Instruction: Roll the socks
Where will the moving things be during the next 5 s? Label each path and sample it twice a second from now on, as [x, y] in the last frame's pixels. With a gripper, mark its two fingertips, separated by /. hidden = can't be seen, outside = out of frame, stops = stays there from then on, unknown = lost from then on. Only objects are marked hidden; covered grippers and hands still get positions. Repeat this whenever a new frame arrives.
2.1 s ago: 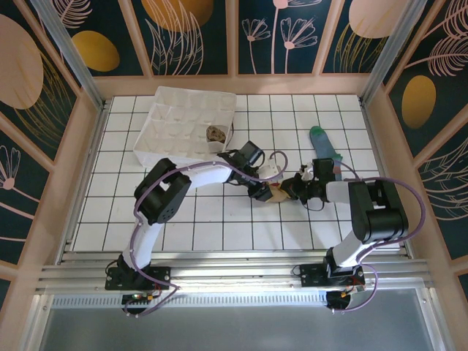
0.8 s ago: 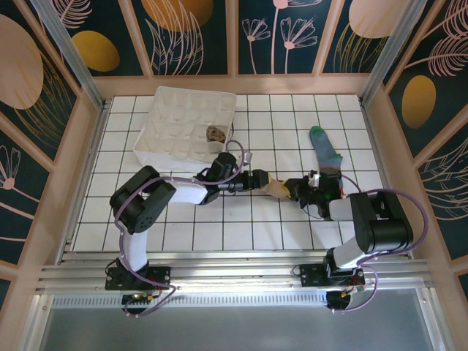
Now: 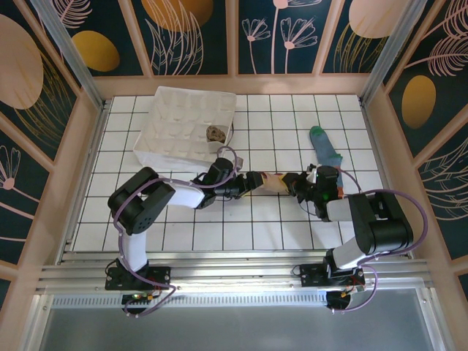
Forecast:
beige and maroon sock: [272, 184] [269, 183] [269, 176] [268, 168] [241, 145] [211, 121] [226, 136] [231, 135] [232, 134] [235, 132] [242, 119]
robot's left gripper: [252, 188]/[263, 182] [260, 182]/[269, 174] [264, 179]/[270, 172] [263, 167]/[265, 166] [224, 110]/[227, 111] [206, 107]/[209, 108] [223, 127]/[225, 126] [231, 132]/[233, 131] [235, 135]/[237, 134] [234, 137]/[237, 133] [223, 94]/[236, 97]
robot's right gripper: [281, 178]/[281, 179] [276, 178]/[277, 179] [275, 174]/[276, 175] [272, 163]/[276, 170] [257, 137]/[264, 142] [231, 142]/[239, 145] [241, 139]/[253, 133] [234, 145]/[247, 130] [232, 145]/[246, 127] [236, 138]/[239, 134] [237, 129]/[240, 126]

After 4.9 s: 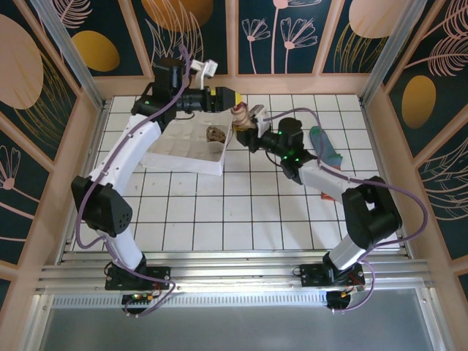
beige and maroon sock: [241, 119] [243, 119] [239, 125] [235, 132] [234, 134] [234, 133] [234, 131] [234, 129] [229, 129] [224, 130] [219, 127]
robot's left gripper: [229, 99]/[239, 98] [219, 94]/[230, 111] [234, 112]/[241, 131] [231, 117]/[241, 135] [232, 119]/[241, 135] [239, 130]/[242, 137] [240, 129]/[242, 130] [239, 123]/[241, 123] [233, 124]/[236, 124] [230, 126]/[232, 125] [224, 114]/[236, 114]
robot's right gripper: [234, 129]/[238, 125] [235, 130]/[235, 128] [230, 138]/[230, 136] [229, 148]/[229, 146] [228, 149]/[228, 147] [228, 150]/[228, 148] [229, 148]/[232, 141] [228, 140]/[236, 128] [226, 139]/[237, 125] [226, 135]/[233, 128] [212, 139]/[215, 135]

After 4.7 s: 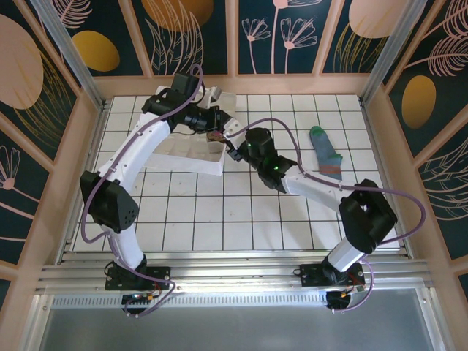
beige and maroon sock: [222, 131] [217, 125] [219, 117] [220, 115] [214, 113] [207, 110] [201, 111] [200, 125] [201, 128] stops
robot's left gripper: [227, 126]/[230, 125] [213, 105]/[229, 110] [205, 103]/[221, 111] [216, 116]/[228, 120] [221, 114]/[226, 115] [221, 113]/[223, 113] [196, 106]/[200, 107] [196, 122]/[200, 123] [193, 121]/[197, 122] [202, 127]/[205, 128] [203, 127]/[206, 128]
robot's right gripper: [226, 135]/[230, 132] [208, 137]/[212, 133] [214, 126]/[218, 123] [215, 126]/[219, 122] [215, 125]/[218, 121] [214, 128]/[224, 118] [225, 130]/[235, 126] [223, 133]/[233, 134] [223, 139]/[232, 141] [223, 139]/[226, 140] [225, 139]/[225, 139]

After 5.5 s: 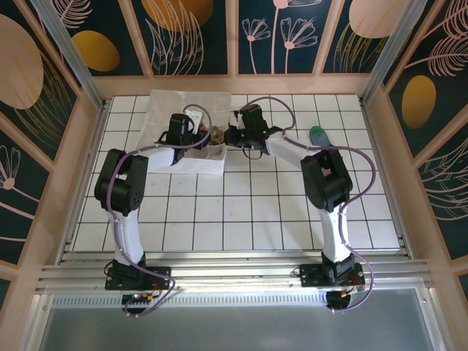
blue sock with green toe: [328, 162] [328, 162] [328, 162] [328, 162] [303, 163] [268, 165] [260, 166] [260, 166] [260, 166] [256, 169] [253, 172]
robot's left gripper: [195, 130]/[206, 134] [190, 116]/[210, 123] [188, 105]/[210, 112] [197, 104]/[217, 110] [241, 122]/[259, 137] [212, 134]/[233, 146] [250, 179]/[258, 194] [272, 186]/[276, 201] [271, 195]/[272, 200] [258, 204]/[258, 205] [258, 202]/[258, 202]
robot's right gripper: [225, 139]/[226, 139] [226, 139]/[226, 139] [224, 128]/[230, 129] [301, 145]/[307, 148] [312, 166]/[318, 171] [250, 173]/[257, 175] [273, 171]/[280, 173] [284, 182]/[291, 184] [283, 187]/[291, 189] [267, 198]/[273, 196] [261, 200]/[266, 197]

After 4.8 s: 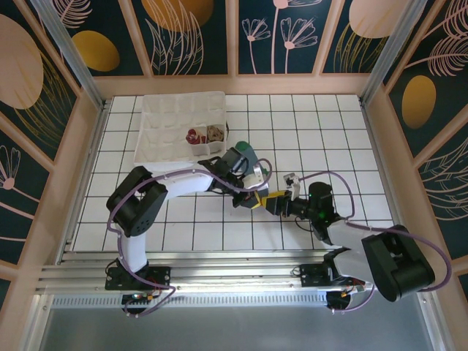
blue sock with green toe: [253, 171] [252, 175] [252, 174] [252, 173] [251, 168] [250, 163] [249, 161] [258, 170] [263, 177] stops
robot's left gripper: [258, 203]/[258, 203] [253, 205]/[253, 205] [251, 201]/[252, 201] [251, 198]/[251, 198] [243, 185]/[245, 189] [244, 189]/[246, 195] [245, 185]/[247, 193] [257, 198]/[257, 198] [261, 206]/[261, 206] stops
robot's right gripper: [263, 199]/[269, 196] [258, 204]/[263, 201] [255, 199]/[259, 198] [254, 197]/[259, 196] [254, 189]/[258, 188] [252, 186]/[256, 186] [252, 186]/[256, 187] [266, 192]/[271, 193] [265, 196]/[268, 196] stops

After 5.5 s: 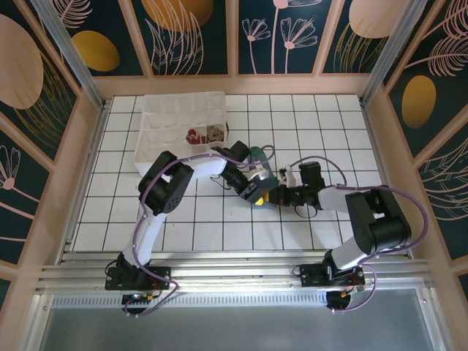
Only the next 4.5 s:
blue sock with green toe: [263, 177] [262, 175] [262, 172] [262, 171] [269, 176] [275, 181] [275, 182] [274, 181] [271, 179] [270, 178]
robot's left gripper: [260, 202]/[260, 202] [251, 194]/[252, 196] [254, 191]/[255, 196] [254, 194]/[255, 201] [259, 195]/[259, 195] [273, 206]/[273, 207] [273, 204]/[273, 204] [273, 203]/[273, 203] [262, 193]/[264, 200] [268, 198]/[269, 208]
robot's right gripper: [266, 198]/[267, 198] [263, 193]/[263, 193] [263, 193]/[263, 193] [263, 193]/[263, 193] [264, 192]/[265, 192] [275, 189]/[281, 193] [285, 191]/[292, 195] [281, 198]/[286, 200] [280, 197]/[282, 197] [279, 196]/[280, 196]

